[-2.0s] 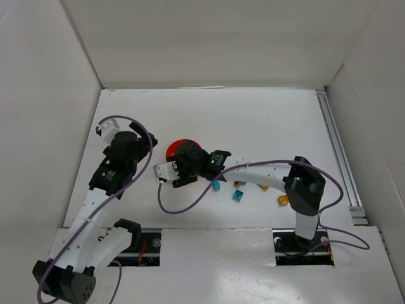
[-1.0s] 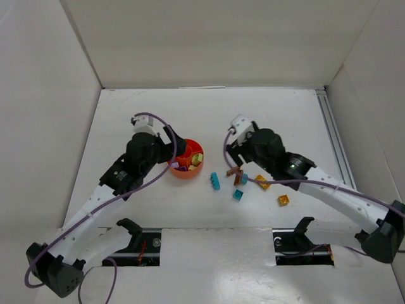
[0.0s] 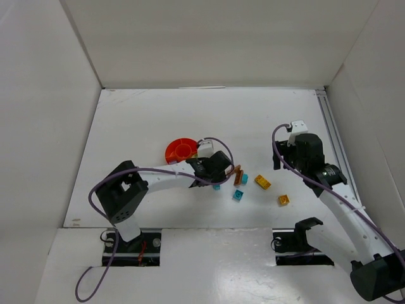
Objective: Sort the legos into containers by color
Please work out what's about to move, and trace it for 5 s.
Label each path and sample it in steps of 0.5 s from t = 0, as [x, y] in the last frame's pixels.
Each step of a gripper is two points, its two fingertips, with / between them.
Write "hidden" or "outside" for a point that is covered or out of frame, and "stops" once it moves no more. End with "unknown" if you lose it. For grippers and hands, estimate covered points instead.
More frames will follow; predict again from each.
long teal brick: [215, 181] [216, 181] hidden [159, 127] hidden hidden hidden hidden [171, 160] stops
robot's left gripper: [209, 179]/[221, 176] [215, 177]/[220, 176] [212, 146]/[217, 145] [155, 129]/[159, 127] [162, 137]/[166, 135] [164, 146]/[168, 144] [155, 148]/[174, 139] [160, 155]/[180, 147] [164, 165]/[184, 159] [162, 165]/[183, 158] [141, 171]/[158, 154]
robot's right gripper: [274, 157]/[293, 153] [275, 157]/[294, 153] [276, 156]/[295, 151] [274, 154]/[294, 149] [274, 155]/[293, 150] [274, 155]/[293, 150] [270, 159]/[288, 153] [238, 186]/[252, 179] [231, 197]/[245, 189] [234, 193]/[241, 189] [204, 166]/[209, 159]

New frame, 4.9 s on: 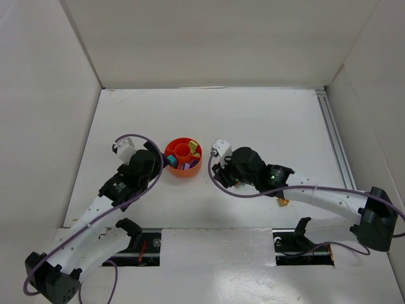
robot's left gripper: [146, 170]/[164, 155] [129, 172]/[142, 152] [128, 171]/[142, 152] [127, 170]/[140, 151] [128, 171]/[141, 151] [129, 170]/[142, 151] [129, 170]/[142, 151] [137, 173]/[152, 156] [143, 175]/[155, 160] [149, 173]/[154, 165] [150, 168]/[153, 164]
robot's right gripper: [214, 176]/[219, 170] [171, 148]/[174, 139] [164, 156]/[165, 148] [163, 159]/[164, 151] [160, 155]/[161, 147] [161, 154]/[162, 146] [162, 158]/[164, 147] [166, 151]/[169, 140] [199, 142]/[211, 130] [234, 148]/[249, 141] [240, 151]/[256, 144]

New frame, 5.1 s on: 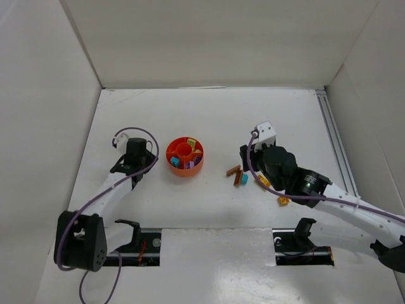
robot's left gripper: [151, 161]/[154, 157] [162, 149]/[166, 147] [169, 157]/[173, 155] [167, 156]/[172, 154] [173, 155]/[177, 153] [168, 158]/[179, 153] [178, 155]/[190, 153] [243, 188]/[253, 195] [242, 187]/[251, 190] [240, 176]/[249, 178] [243, 175]/[247, 177]
robot's right gripper: [241, 151]/[256, 145] [243, 155]/[259, 148] [246, 156]/[262, 149] [250, 156]/[266, 150] [253, 158]/[269, 152] [254, 158]/[271, 152] [260, 161]/[279, 156] [284, 172]/[306, 174] [288, 173]/[310, 177] stops

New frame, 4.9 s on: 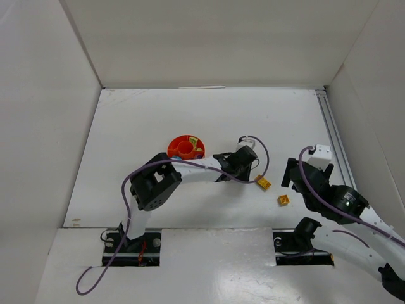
robot's left gripper: [243, 176]/[247, 177] [213, 149]/[217, 149] [161, 151]/[165, 149] [166, 151]/[170, 149] [170, 154]/[174, 152] [166, 153]/[176, 148] [164, 153]/[184, 147] [168, 152]/[188, 148] stops
robot's right gripper: [287, 172]/[310, 175] [284, 170]/[307, 172] [279, 168]/[302, 168] [278, 166]/[301, 167] [277, 166]/[300, 166] [276, 166]/[299, 166] [264, 174]/[285, 169] [259, 181]/[276, 173] [254, 186]/[269, 179] [257, 186]/[268, 182] [255, 185]/[262, 182]

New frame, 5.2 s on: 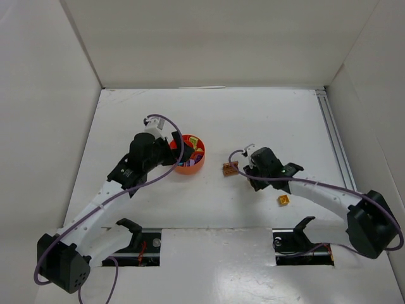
robot's left gripper: [174, 152]/[194, 150] [213, 159]/[226, 164] [228, 159]/[236, 163] [231, 160]/[235, 162] [186, 135]/[191, 135] [168, 132]/[173, 131] [174, 136]/[179, 136] [171, 136]/[183, 136] [165, 132]/[187, 131] stops
robot's right gripper: [252, 184]/[258, 180] [232, 171]/[236, 164] [229, 171]/[232, 163] [229, 169]/[234, 160] [231, 169]/[245, 149] [239, 170]/[255, 153] [244, 168]/[261, 152] [250, 166]/[270, 153] [271, 191]/[293, 193] [274, 196]/[290, 200] [275, 199]/[283, 200]

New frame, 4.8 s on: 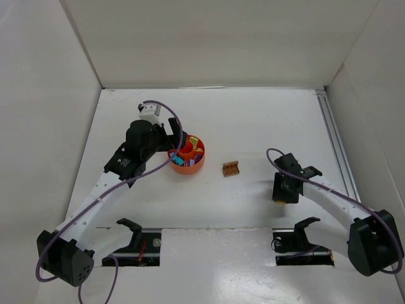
square yellow brick: [281, 200] hidden [242, 170] [241, 169] hidden hidden hidden hidden hidden hidden hidden
robot's left gripper: [165, 135]/[187, 134] [174, 135]/[194, 136] [215, 155]/[228, 164] [230, 156]/[244, 162] [237, 161]/[247, 165] [240, 161]/[243, 163] [185, 128]/[189, 128] [169, 132]/[173, 132] [174, 139]/[178, 138] [171, 139]/[182, 139] [159, 130]/[181, 127]
robot's right gripper: [275, 200]/[285, 202] [262, 187]/[269, 185] [240, 176]/[244, 169] [236, 173]/[239, 165] [239, 167]/[243, 160] [237, 169]/[244, 156] [243, 165]/[262, 148] [250, 166]/[270, 152] [249, 167]/[269, 153] [249, 167]/[268, 153] [234, 177]/[247, 159]

